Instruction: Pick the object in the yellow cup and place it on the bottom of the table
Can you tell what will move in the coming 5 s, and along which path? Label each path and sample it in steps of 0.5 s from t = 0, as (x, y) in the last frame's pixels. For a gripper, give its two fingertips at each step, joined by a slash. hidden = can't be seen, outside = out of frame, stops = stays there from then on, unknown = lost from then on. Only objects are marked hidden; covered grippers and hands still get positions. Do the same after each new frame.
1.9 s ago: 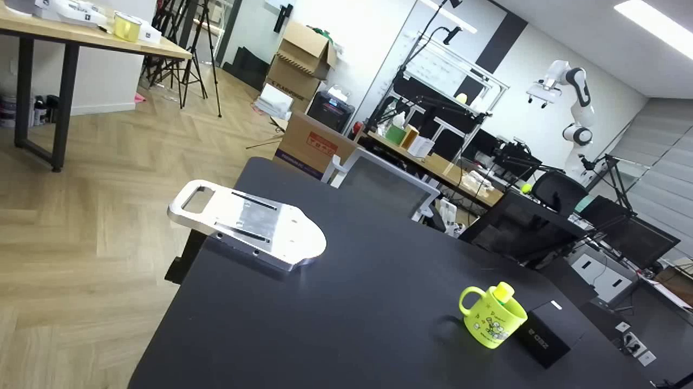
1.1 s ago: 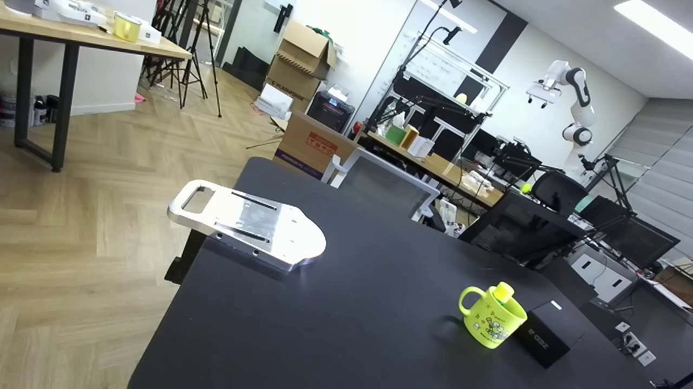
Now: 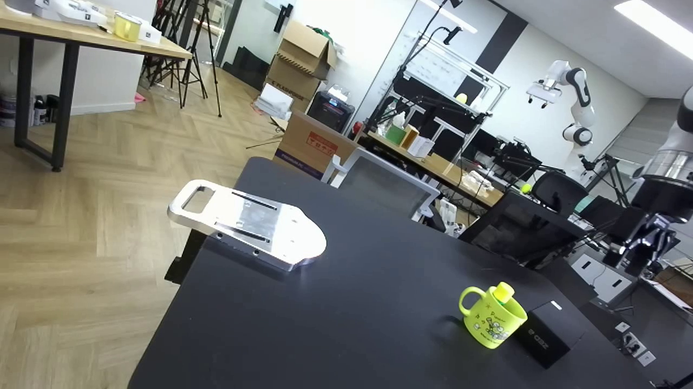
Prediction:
green and yellow glue stick: (489, 309) (489, 309) (489, 309) (489, 309) (489, 309) (494, 307) (502, 283) (511, 254) (459, 239) (401, 226) (359, 216)
gripper: (630, 273)/(610, 265) (610, 265)/(591, 257) (580, 266)/(562, 262) (534, 280)/(518, 279) (518, 287)/(504, 287) (515, 293)/(509, 292) (530, 278)/(524, 275) (535, 240)/(530, 238) (486, 223)/(482, 223) (419, 210)/(415, 212) (376, 199)/(372, 202)

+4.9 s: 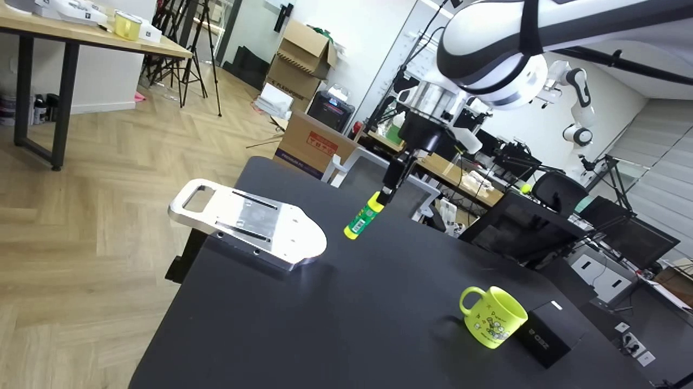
green and yellow glue stick: (364, 216) (346, 215) (346, 218) (349, 220) (349, 220) (347, 218) (345, 215) (342, 214) (339, 215) stops
gripper: (385, 200)/(381, 203) (364, 199)/(361, 203) (369, 202)/(368, 206) (368, 203)/(367, 208) (367, 206)/(367, 211) (366, 206)/(366, 211) (363, 195)/(363, 200) (355, 198)/(356, 204) (352, 197)/(354, 202) stops

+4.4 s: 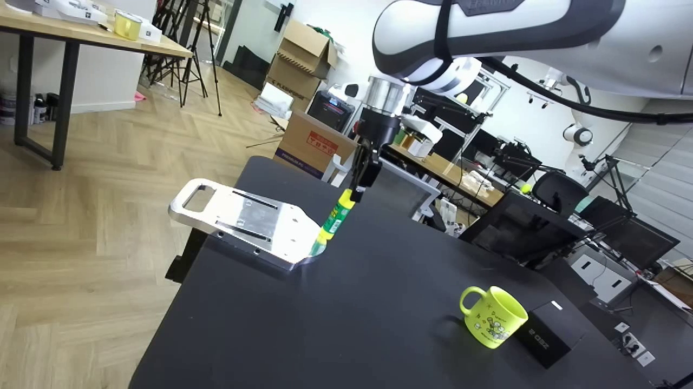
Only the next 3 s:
green and yellow glue stick: (337, 216) (336, 216) (336, 215) (334, 214) (324, 211) (314, 208) (306, 205)
gripper: (352, 195)/(354, 201) (351, 193)/(353, 199) (351, 193)/(353, 199) (350, 193)/(352, 199) (330, 187)/(332, 194) (319, 185)/(322, 192) (320, 164)/(327, 181)

